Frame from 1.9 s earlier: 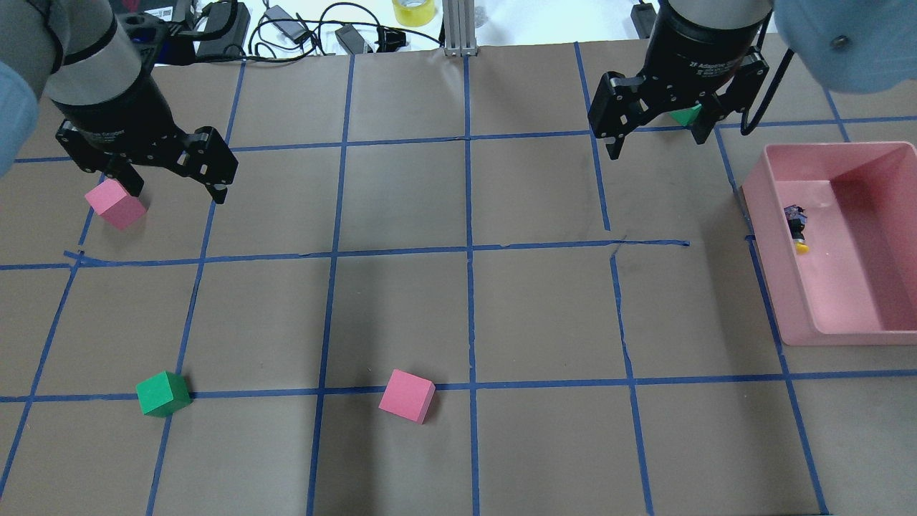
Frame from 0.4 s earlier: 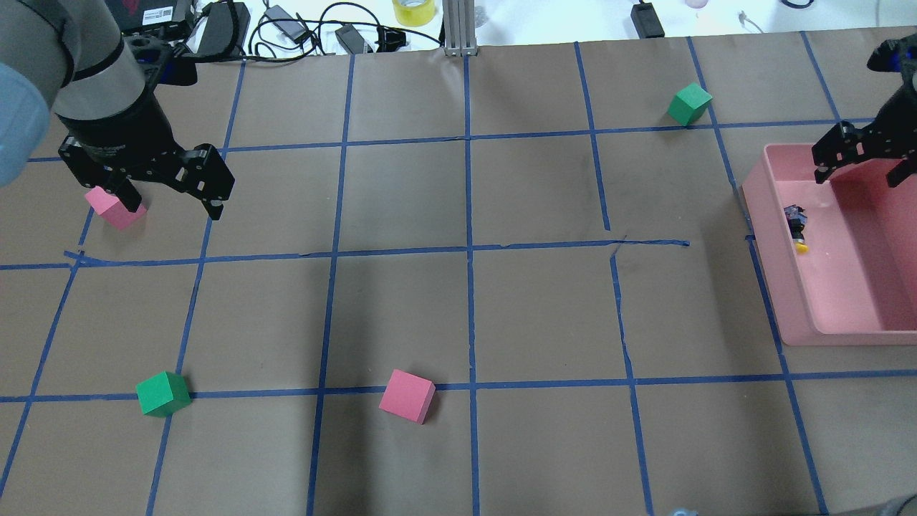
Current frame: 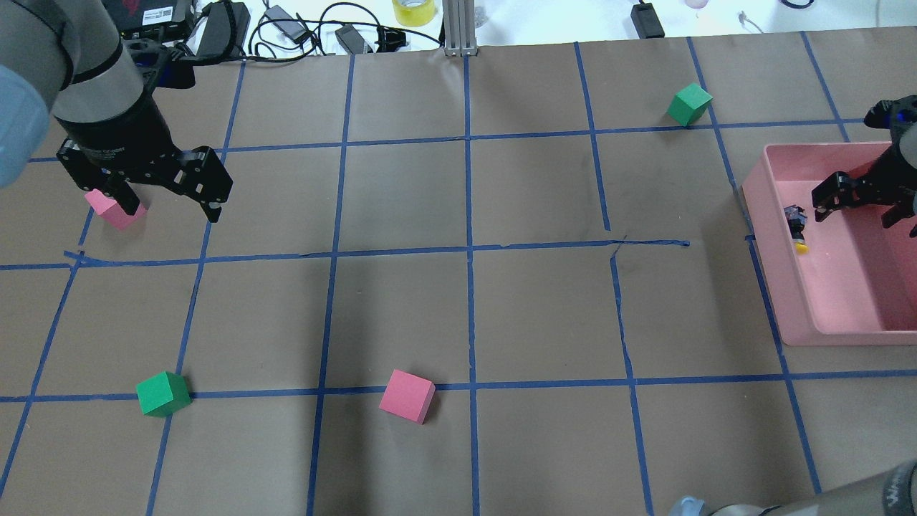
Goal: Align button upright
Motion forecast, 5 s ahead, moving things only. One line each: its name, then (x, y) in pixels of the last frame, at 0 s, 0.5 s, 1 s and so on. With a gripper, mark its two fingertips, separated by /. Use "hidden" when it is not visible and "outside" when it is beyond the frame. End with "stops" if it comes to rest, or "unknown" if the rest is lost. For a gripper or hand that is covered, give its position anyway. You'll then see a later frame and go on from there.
robot's left gripper: (137, 210)/(213, 216) (132, 212)/(209, 219) (129, 225)/(207, 232) (123, 239)/(203, 246) (117, 236)/(199, 243) (115, 225)/(197, 231) (134, 197)/(215, 199) (145, 177)/(224, 177) (150, 181)/(228, 181) (155, 188)/(232, 187) (156, 190)/(233, 188)
robot's right gripper: (820, 215)/(882, 221) (810, 229)/(868, 236) (802, 233)/(858, 240) (797, 238)/(851, 245) (819, 239)/(837, 240) (855, 208)/(855, 208) (842, 200)/(844, 200) (797, 200)/(841, 203) (801, 220)/(856, 225) (796, 228)/(848, 235) (819, 223)/(839, 225)

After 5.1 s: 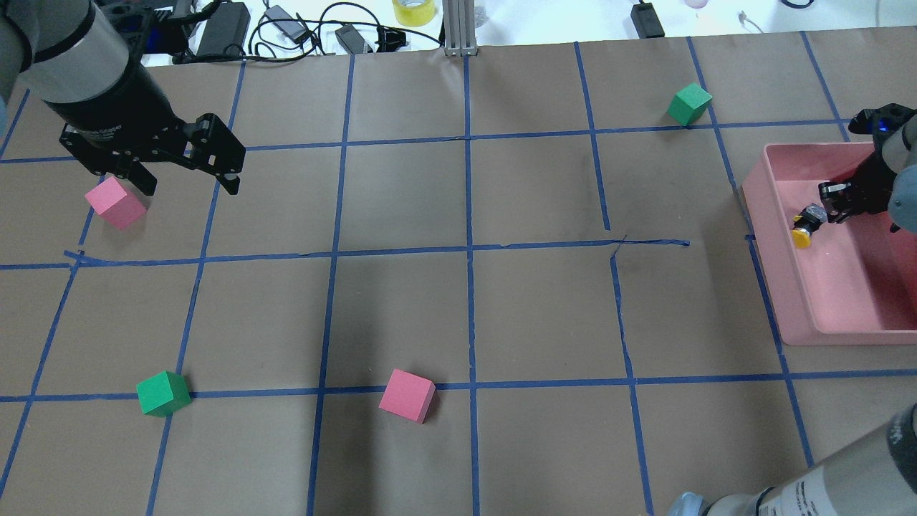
yellow-capped push button: (808, 225) (808, 225) (808, 225) (808, 225) (808, 225) (809, 226) (826, 229) (843, 219) (857, 225) (850, 257) (867, 243)
robot's right gripper: (828, 218)/(840, 219) (848, 202)/(850, 202) (815, 201)/(854, 202) (799, 207)/(849, 210) (789, 214)/(841, 217) (791, 219)/(842, 222) (814, 223)/(845, 224) (830, 211)/(863, 210) (838, 217)/(868, 210) (830, 247)/(856, 237) (842, 239)/(869, 229)

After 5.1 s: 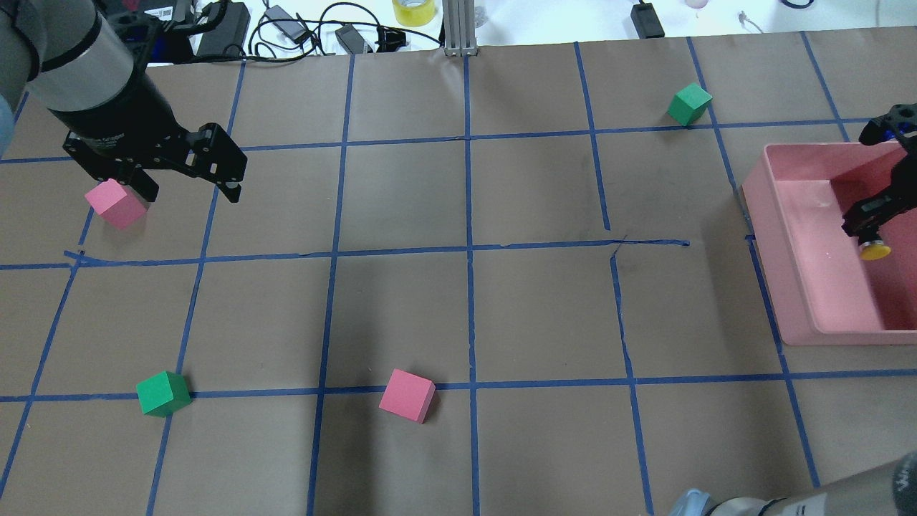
yellow-capped push button: (871, 239) (797, 200) (633, 209) (515, 234) (463, 250) (456, 257) (456, 265) (449, 261) stops
robot's left gripper: (157, 196)/(234, 196) (158, 185)/(235, 185) (174, 181)/(248, 179) (179, 183)/(252, 180) (180, 182)/(253, 179) (178, 183)/(251, 180) (178, 182)/(251, 179) (170, 166)/(245, 162) (183, 161)/(255, 157) (191, 166)/(261, 162) (204, 176)/(271, 170)
robot's right gripper: (847, 231)/(874, 221) (786, 187)/(815, 176) (609, 197)/(637, 186) (482, 229)/(509, 219) (450, 243)/(477, 235) (444, 250)/(470, 242) (444, 259)/(469, 251) (433, 250)/(479, 232) (491, 204)/(543, 184) (602, 146)/(666, 129) (632, 120)/(705, 103)

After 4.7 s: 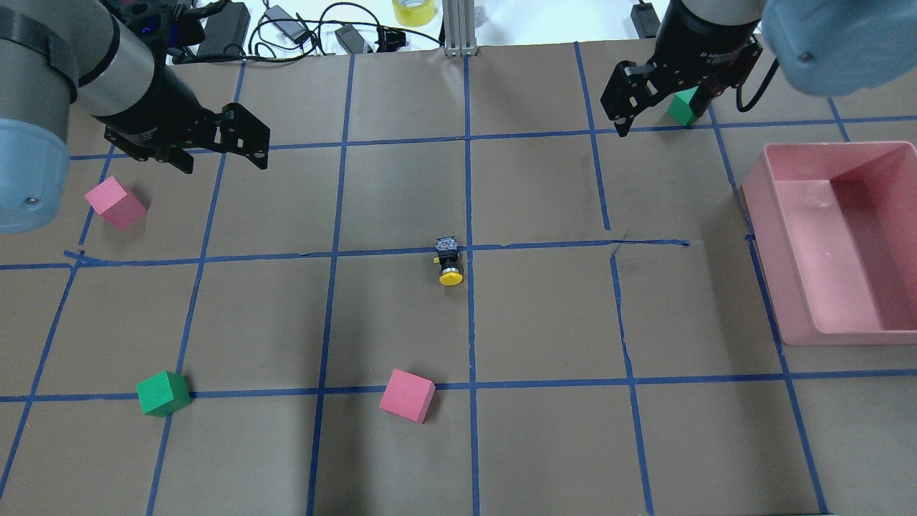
robot's left gripper: (194, 167)/(262, 162) (219, 183)/(283, 176) (290, 198)/(346, 186) (344, 230)/(399, 217) (385, 244)/(438, 230) (406, 256)/(456, 244) (412, 273)/(460, 262) (421, 274)/(466, 265) (428, 276)/(467, 267) (435, 277)/(461, 272) (441, 274)/(463, 269)
robot's right gripper: (620, 131)/(689, 114) (634, 119)/(708, 101) (636, 129)/(713, 113) (632, 133)/(708, 118) (633, 133)/(708, 118) (636, 131)/(712, 114) (637, 128)/(713, 111) stops

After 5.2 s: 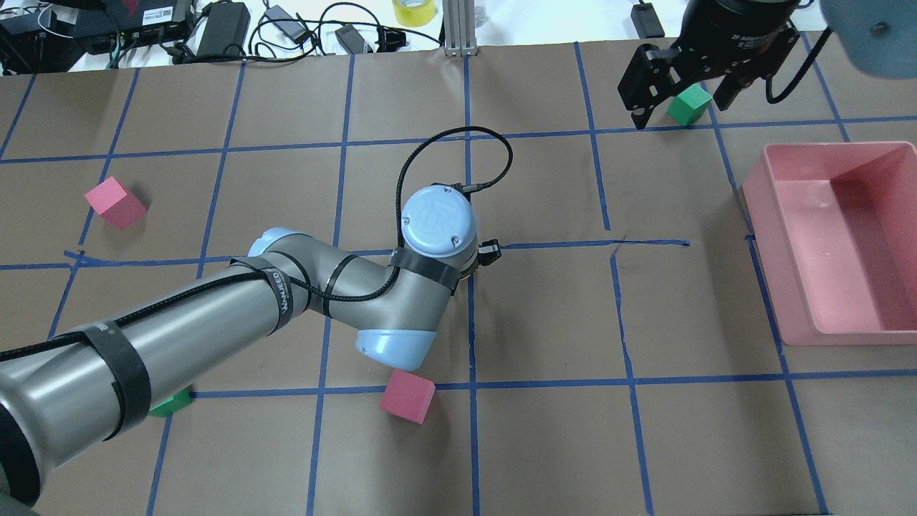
yellow-capped push button: hidden (466, 265) (477, 268) (482, 269) (479, 273) (478, 277) (477, 281) (472, 284) stops
robot's left gripper: (446, 271)/(468, 265) (454, 278)/(473, 264) (474, 281)/(486, 260) (483, 283)/(491, 261) (481, 287)/(488, 264) (483, 291)/(488, 269) (480, 294)/(485, 272) (478, 298)/(484, 269) (463, 295)/(474, 246) (414, 242)/(431, 192) (294, 206)/(341, 165)

